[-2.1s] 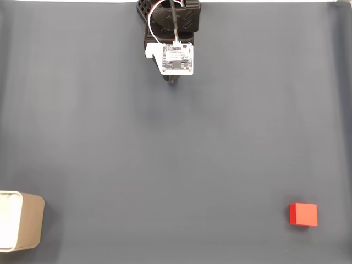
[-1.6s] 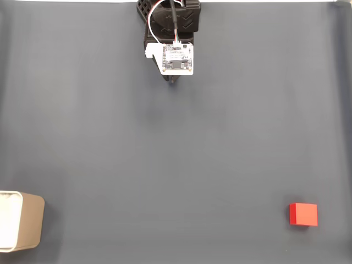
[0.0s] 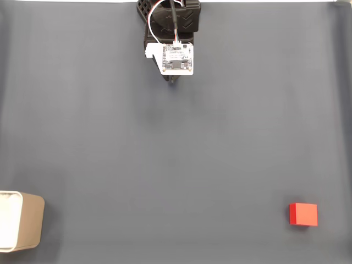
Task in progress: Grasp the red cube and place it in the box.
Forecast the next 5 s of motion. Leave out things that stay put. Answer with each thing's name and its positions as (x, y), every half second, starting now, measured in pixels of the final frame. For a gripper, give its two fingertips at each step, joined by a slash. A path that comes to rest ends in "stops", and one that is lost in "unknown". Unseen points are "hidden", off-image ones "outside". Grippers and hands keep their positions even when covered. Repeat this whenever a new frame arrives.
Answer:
black robot gripper: (167, 81)/(173, 82) (167, 84)/(173, 86) (169, 102)/(175, 104) (170, 111)/(177, 111) (171, 118)/(178, 118) (177, 131)/(184, 131) (211, 142)/(219, 141) (256, 150)/(265, 147) (283, 167)/(301, 158) (300, 188)/(331, 171) (298, 200)/(333, 182)

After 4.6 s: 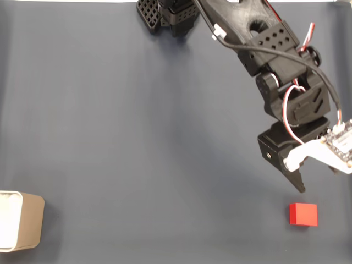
red cube: (304, 215) (304, 215) (304, 215) (304, 215) (304, 215) (305, 214) (310, 212) stops
black robot gripper: (303, 192)/(337, 173) (296, 202)/(332, 184) (290, 212)/(328, 194) (283, 222)/(324, 205) (288, 223)/(327, 205) (293, 223)/(331, 204) (301, 221)/(338, 201) (301, 221)/(337, 201) (301, 221)/(329, 205) (301, 221)/(323, 208) (301, 220)/(322, 208)

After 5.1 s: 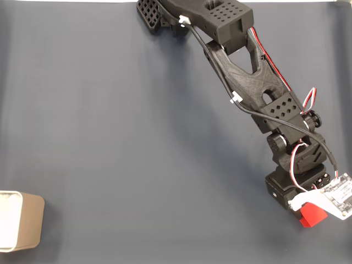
red cube: (312, 213) (298, 224) (277, 240) (206, 252) (115, 247) (35, 230) (5, 222) (0, 216) hidden hidden (0, 217)
black robot gripper: (301, 220)/(322, 208) (285, 230)/(310, 219) (261, 243)/(291, 235) (189, 256)/(224, 255) (99, 244)/(134, 255) (18, 226)/(52, 245) outside (0, 211)/(2, 230) outside outside (0, 207)/(6, 233)

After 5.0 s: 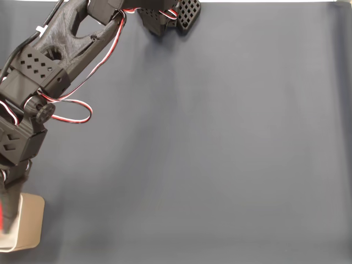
red cube: (0, 217) (5, 226) stops
black robot gripper: (0, 207)/(6, 233) (0, 207)/(26, 238) (0, 208)/(25, 239) (0, 208)/(24, 240) outside (84, 243)/(92, 245) (130, 214)/(138, 216) (179, 183)/(187, 184) (178, 158)/(185, 159) (176, 134)/(183, 135) (175, 110)/(181, 111)

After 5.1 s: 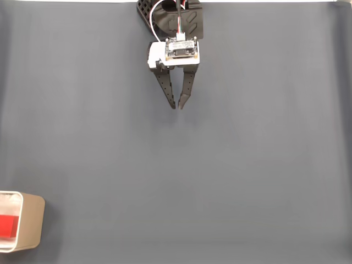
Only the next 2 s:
black robot gripper: (174, 109)/(180, 109) (170, 88)/(176, 90) (169, 81)/(175, 82) stops

